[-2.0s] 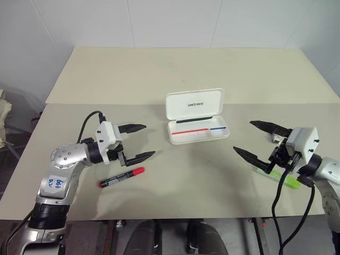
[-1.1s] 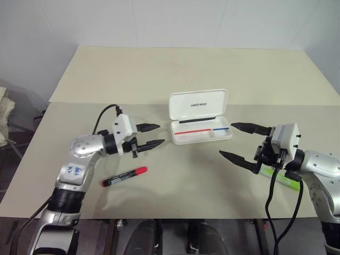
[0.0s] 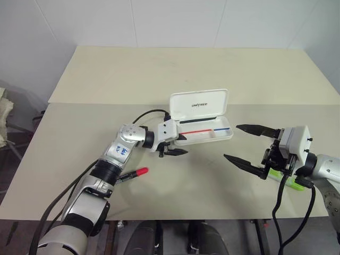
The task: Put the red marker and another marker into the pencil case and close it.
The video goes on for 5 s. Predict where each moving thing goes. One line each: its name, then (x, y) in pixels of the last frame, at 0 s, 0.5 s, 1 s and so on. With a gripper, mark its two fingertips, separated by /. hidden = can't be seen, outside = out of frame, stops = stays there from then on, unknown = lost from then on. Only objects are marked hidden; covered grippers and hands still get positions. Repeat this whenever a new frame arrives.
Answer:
white pencil case: (200, 117) (204, 119) (209, 123) (208, 127) (210, 139) (210, 142) (210, 142) (208, 141) stops
left gripper: (187, 139)/(188, 152) (187, 142)/(188, 151) (186, 144)/(187, 149) (186, 151)/(187, 155) (189, 163)/(190, 168) (197, 162)/(197, 173) (204, 157)/(207, 178) (184, 142)/(188, 166) (158, 151)/(163, 174) (137, 161)/(141, 183) (128, 166)/(133, 186)
right gripper: (236, 126)/(223, 155) (235, 117)/(222, 147) (234, 108)/(221, 141) (231, 110)/(219, 143) (235, 121)/(224, 150) (234, 122)/(222, 151) (231, 124)/(220, 152) (225, 127)/(215, 156) (216, 132)/(211, 162) (210, 137)/(210, 168) (210, 141)/(212, 172)

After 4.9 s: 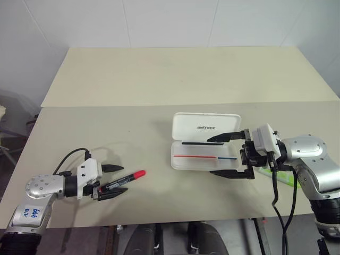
black marker with red cap: (122, 181) (143, 168) (163, 155) (186, 146) (203, 149) (211, 149) (207, 147) (205, 147) stops
left gripper: (124, 168)/(129, 189) (145, 158)/(148, 174) (166, 148)/(168, 160) (189, 142)/(191, 151) (204, 145)/(206, 154) (214, 145)/(216, 155) (221, 138)/(226, 164) (191, 143)/(198, 171) (178, 140)/(184, 168) (164, 139)/(171, 167) (158, 137)/(165, 165)
right gripper: (207, 140)/(209, 172) (222, 142)/(222, 171) (238, 143)/(235, 171) (253, 147)/(246, 173) (256, 149)/(246, 175) (255, 148)/(243, 174) (258, 151)/(245, 177) (283, 161)/(263, 181) (272, 171)/(258, 192) (273, 162)/(265, 184) (275, 167)/(271, 185)

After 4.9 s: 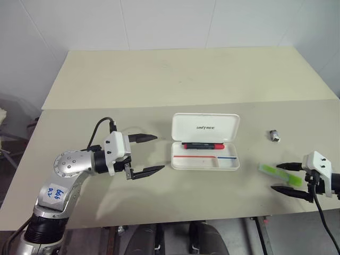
green highlighter: (280, 175) (275, 175) (271, 153) (220, 150) (197, 154) (191, 160) (190, 160) (191, 162) stops
small gray wrapped eraser: (275, 135) (273, 135) (273, 135) hidden hidden (269, 132) (268, 132) hidden hidden hidden (270, 133)
left gripper: (158, 137)/(165, 166) (158, 135)/(166, 164) (163, 135)/(169, 164) (153, 143)/(159, 171) (147, 149)/(153, 175) (145, 149)/(151, 175) (145, 148)/(152, 174) (146, 147)/(153, 172) (148, 146)/(155, 172) (153, 141)/(160, 168) (158, 136)/(166, 163)
right gripper: (276, 166)/(270, 186) (275, 170)/(271, 180) (268, 148)/(264, 158) (218, 145)/(215, 156) (194, 148)/(192, 159) (188, 154)/(187, 166) (187, 155)/(187, 166) (188, 151)/(190, 168) (193, 143)/(194, 168) (229, 138)/(220, 156) (272, 134)/(250, 142)

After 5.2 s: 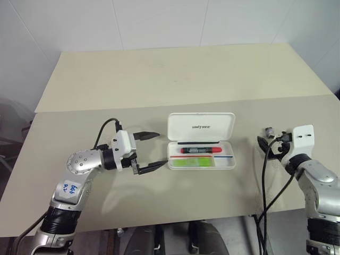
small gray wrapped eraser: (270, 133) (265, 131) (261, 130) (236, 139) (225, 154) (223, 160) (223, 159) (223, 159) (224, 159) stops
left gripper: (160, 134)/(168, 161) (163, 130)/(171, 156) (163, 130)/(171, 155) (152, 139)/(160, 164) (151, 142)/(159, 168) (149, 143)/(157, 168) (150, 139)/(158, 165) (147, 135)/(154, 159) (152, 137)/(153, 138) (165, 120)/(165, 121) (178, 118)/(178, 121)
right gripper: (282, 132)/(258, 136) (269, 129)/(258, 131) (265, 128)/(256, 131) (237, 135)/(233, 142) (224, 150)/(222, 158) (222, 156)/(220, 165) (217, 146)/(217, 171) (228, 135)/(224, 162) (244, 130)/(237, 156) (242, 125)/(233, 151) (237, 127)/(228, 152)

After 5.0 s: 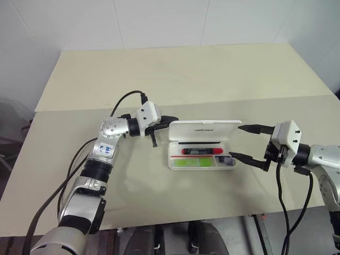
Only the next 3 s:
white pencil case: (203, 145) (205, 155) stops
left gripper: (178, 118)/(178, 121) (186, 137)/(187, 139) (195, 147)/(195, 148) (195, 157)/(195, 159) (199, 153)/(199, 155) (181, 144)/(184, 151) (136, 124)/(147, 143)
right gripper: (237, 127)/(228, 152) (248, 135)/(241, 160) (259, 135)/(251, 160) (255, 136)/(246, 160) (248, 134)/(238, 158) (241, 131)/(231, 155) (236, 128)/(227, 151)

